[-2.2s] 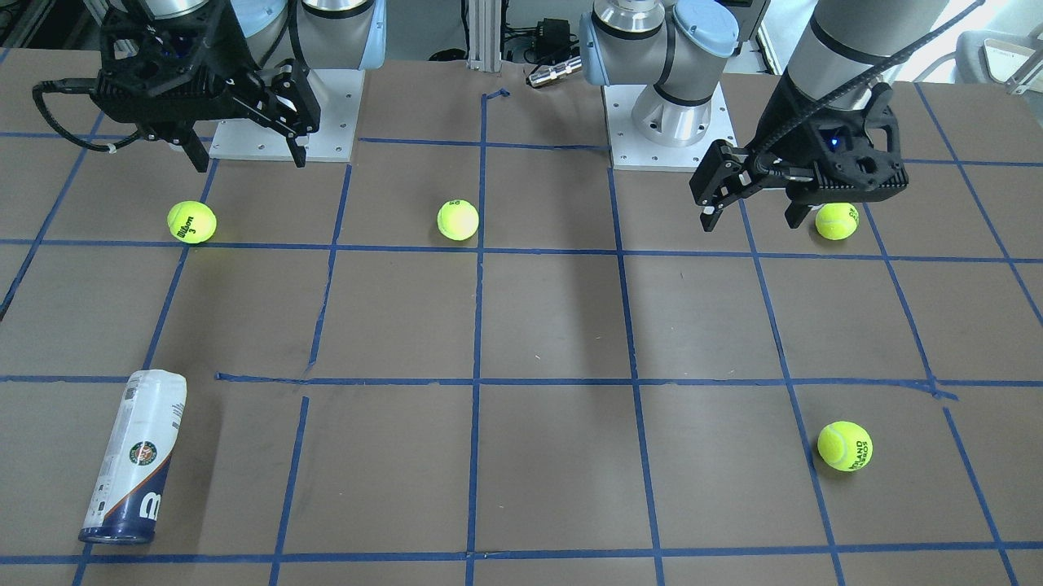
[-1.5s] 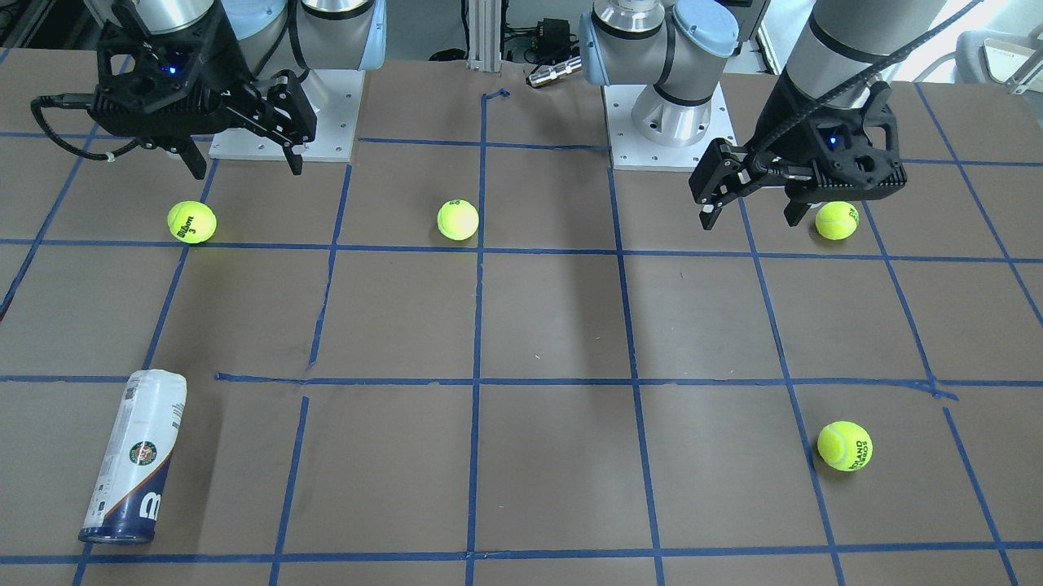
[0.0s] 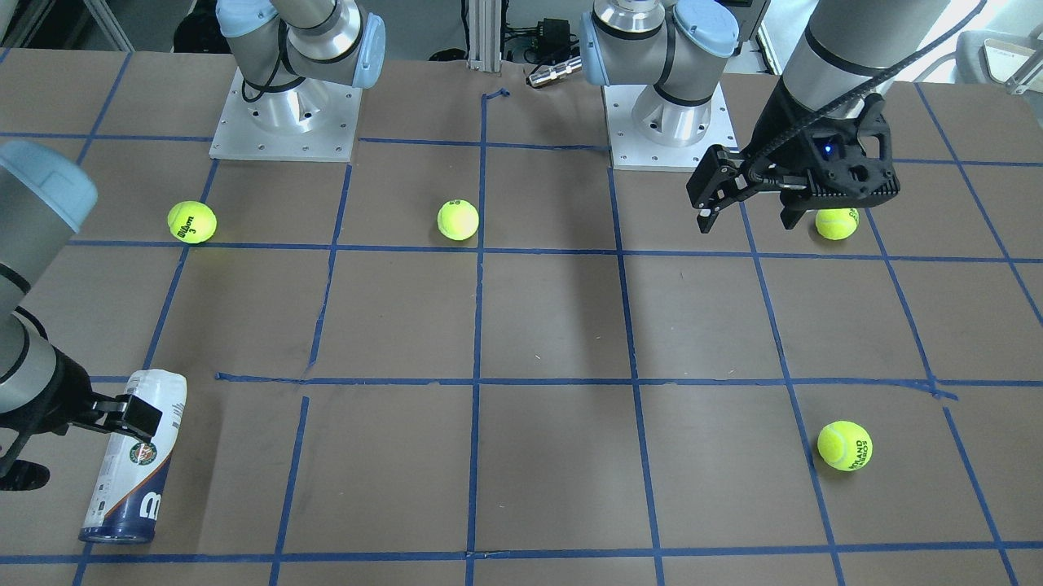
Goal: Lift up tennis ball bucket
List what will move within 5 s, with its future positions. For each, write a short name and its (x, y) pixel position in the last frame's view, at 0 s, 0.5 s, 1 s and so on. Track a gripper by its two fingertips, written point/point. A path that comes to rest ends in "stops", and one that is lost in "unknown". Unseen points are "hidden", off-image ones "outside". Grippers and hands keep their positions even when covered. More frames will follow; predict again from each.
white and blue tennis ball can: (135, 456) (135, 456) (135, 456) (135, 456) (136, 456) (138, 457) (142, 459) (149, 462) (265, 464) (385, 462) (455, 449)
robot's left gripper: (781, 224)/(704, 228) (778, 225)/(702, 229) (777, 225)/(701, 229) (778, 225)/(702, 230) (778, 225)/(702, 230) (779, 227)/(703, 231) (778, 226)/(702, 231) (779, 226)/(703, 231) (780, 224)/(704, 228) (787, 226)/(711, 231) (819, 225)/(744, 232)
robot's right gripper: (147, 434)/(69, 426) (150, 465)/(78, 458) (173, 467)/(105, 462) (183, 461)/(116, 463) (184, 459)/(117, 464) (183, 458)/(120, 463) (173, 460)/(121, 464) (179, 463)/(124, 469) (301, 460)/(248, 475) (421, 456)/(372, 476) (476, 428)/(437, 463)

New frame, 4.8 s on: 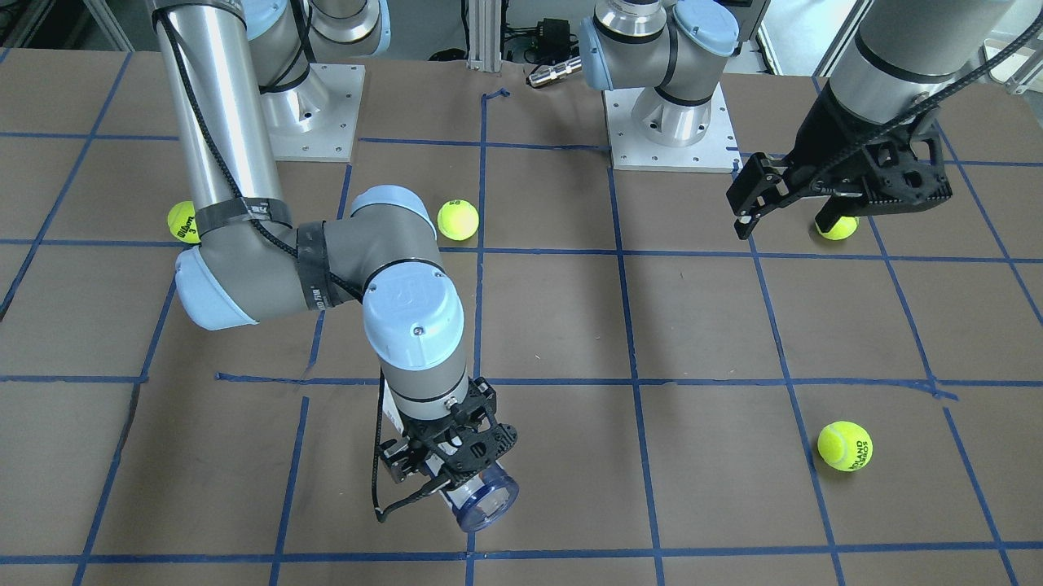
white and blue tennis ball can: (447, 457) (475, 431) (500, 415) (509, 411) (512, 411) stops
robot's left gripper: (814, 227)/(740, 234) (821, 221)/(747, 228) (823, 224)/(749, 231) (823, 226)/(749, 233) (824, 229)/(750, 236) (824, 229)/(750, 236) (823, 230)/(749, 238) (790, 283)/(722, 286) (716, 372)/(659, 367) (661, 414)/(613, 404) (627, 427)/(585, 415)
robot's right gripper: (466, 437)/(422, 467) (492, 411)/(467, 457) (509, 394)/(508, 442) (514, 385)/(518, 432) (518, 392)/(522, 442) (523, 374)/(525, 430) (481, 344)/(469, 409) (381, 281)/(335, 348) (265, 237)/(194, 292) (212, 213)/(127, 251) (225, 200)/(135, 213)

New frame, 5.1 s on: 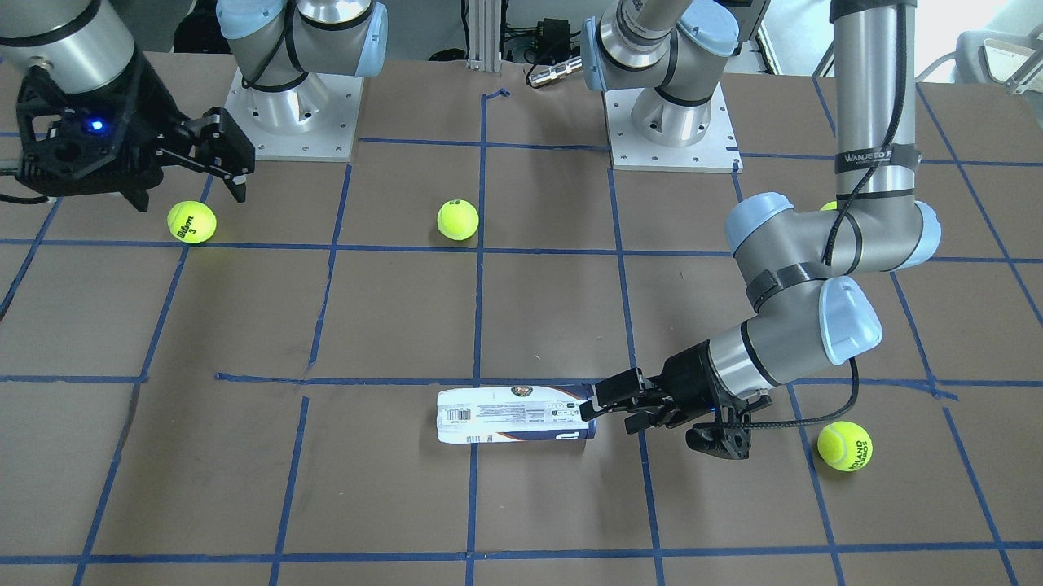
white and blue tennis ball can: (517, 413) (517, 413) (515, 414) (509, 415) (516, 419) (535, 426) (558, 433) (582, 439) (593, 442) stops
robot's left gripper: (622, 427)/(581, 415) (599, 421)/(559, 410) (588, 415)/(549, 403) (574, 410)/(538, 399) (558, 408)/(550, 406) (568, 420)/(568, 420) (595, 439)/(595, 439) (597, 431)/(597, 431) (587, 425)/(579, 426) (607, 405)/(547, 412) (673, 352)/(594, 353)
robot's right gripper: (244, 196)/(154, 205) (288, 194)/(201, 188) (287, 196)/(201, 187) (280, 195)/(194, 184) (268, 195)/(180, 182) stops

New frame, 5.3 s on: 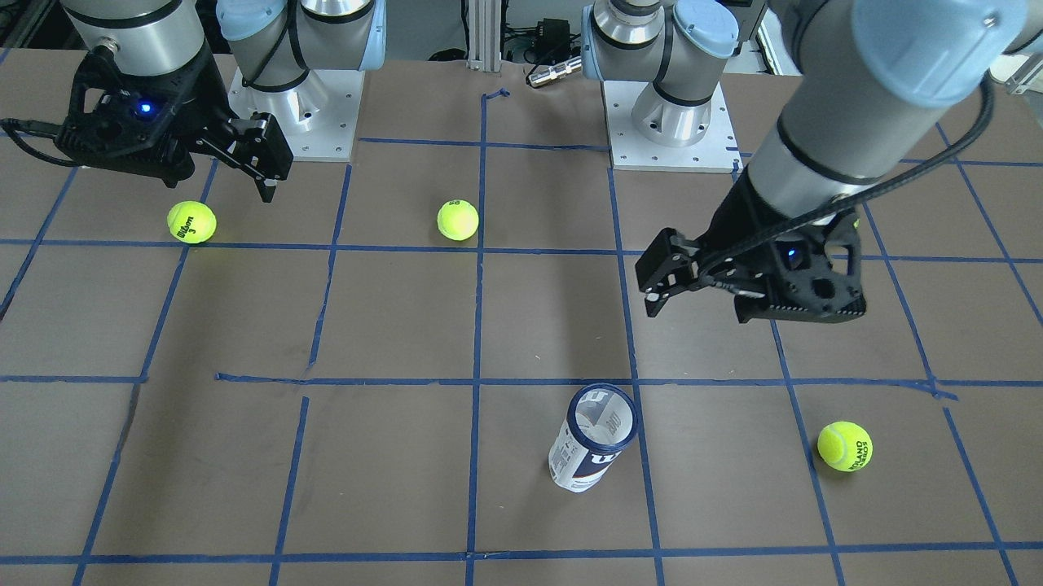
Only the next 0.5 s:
robot's left gripper: (736, 315)/(653, 311) (814, 262)/(728, 264)

